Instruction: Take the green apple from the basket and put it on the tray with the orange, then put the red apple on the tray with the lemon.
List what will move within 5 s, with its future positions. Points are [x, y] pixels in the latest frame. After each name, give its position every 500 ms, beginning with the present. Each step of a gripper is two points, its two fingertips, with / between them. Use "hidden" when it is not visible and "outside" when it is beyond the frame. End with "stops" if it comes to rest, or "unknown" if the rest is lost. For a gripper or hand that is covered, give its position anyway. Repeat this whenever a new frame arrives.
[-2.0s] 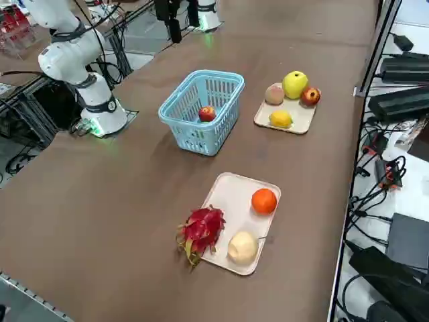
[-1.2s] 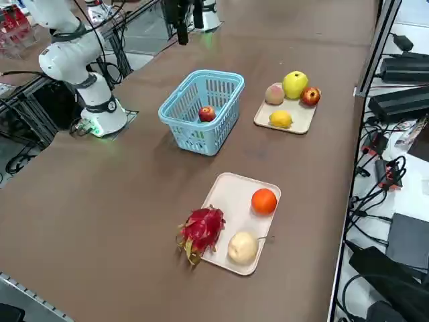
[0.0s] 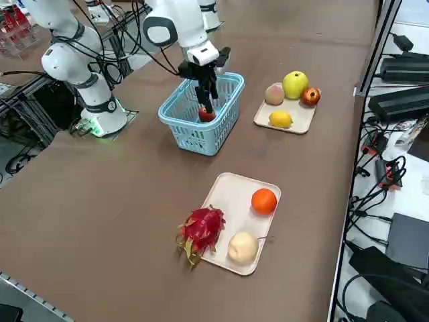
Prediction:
green apple: [200, 128] [200, 128] [200, 128] [200, 128] [200, 128] [200, 128] [201, 123] [202, 112] [203, 101] [212, 109] [221, 117]
gripper: [210, 113]/[216, 98] [209, 123]/[214, 109] [205, 128]/[208, 114] [206, 129]/[209, 115] [208, 133]/[210, 119] [207, 135]/[208, 122] [206, 137]/[208, 125] [207, 132]/[209, 123] [202, 106]/[206, 96] [202, 91]/[209, 81] [219, 125]/[227, 114]

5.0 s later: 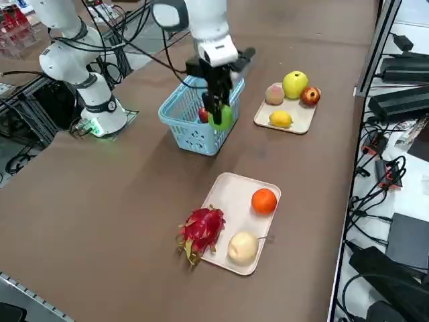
green apple: [221, 117] [224, 144] [228, 171] [231, 191] stops
gripper: [219, 125]/[227, 114] [230, 175]/[237, 162] [228, 196]/[235, 183] [227, 195]/[237, 176] [226, 154]/[240, 132] [214, 108]/[227, 87] [213, 69]/[226, 53] [216, 62]/[230, 50] [206, 85]/[221, 74] [201, 94]/[216, 83] [201, 100]/[215, 88]

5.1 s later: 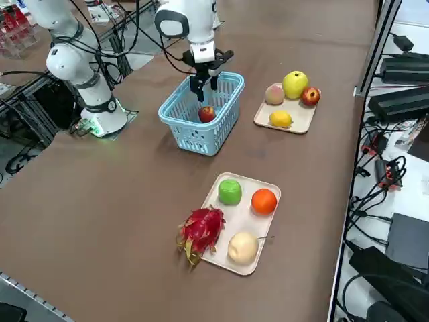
red apple: [207, 114] [207, 114] [207, 114] [207, 114] [207, 114] [207, 114] [207, 114] [207, 109] [207, 87] [215, 72] [245, 74]
gripper: [201, 101]/[214, 89] [200, 107]/[213, 95] [201, 111]/[214, 99] [202, 114]/[214, 102] [201, 116]/[213, 104] [200, 118]/[212, 107] [200, 119]/[212, 109] [200, 118]/[211, 108] [195, 98]/[207, 88] [202, 70]/[215, 59] [238, 65]/[251, 55]

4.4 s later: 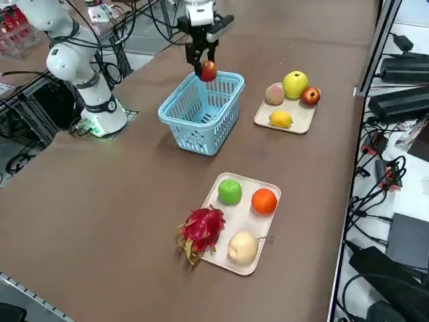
red apple: [207, 71] [238, 74] [268, 76] [272, 87] [276, 98] [277, 104] [276, 104] stops
gripper: [199, 76]/[211, 65] [227, 64]/[240, 54] [260, 79]/[272, 69] [268, 92]/[279, 82] [271, 104]/[281, 94] [271, 108]/[281, 98] [272, 106]/[283, 95] [272, 98]/[283, 88] [269, 72]/[283, 61] [246, 66]/[259, 54] [219, 60]/[234, 46]

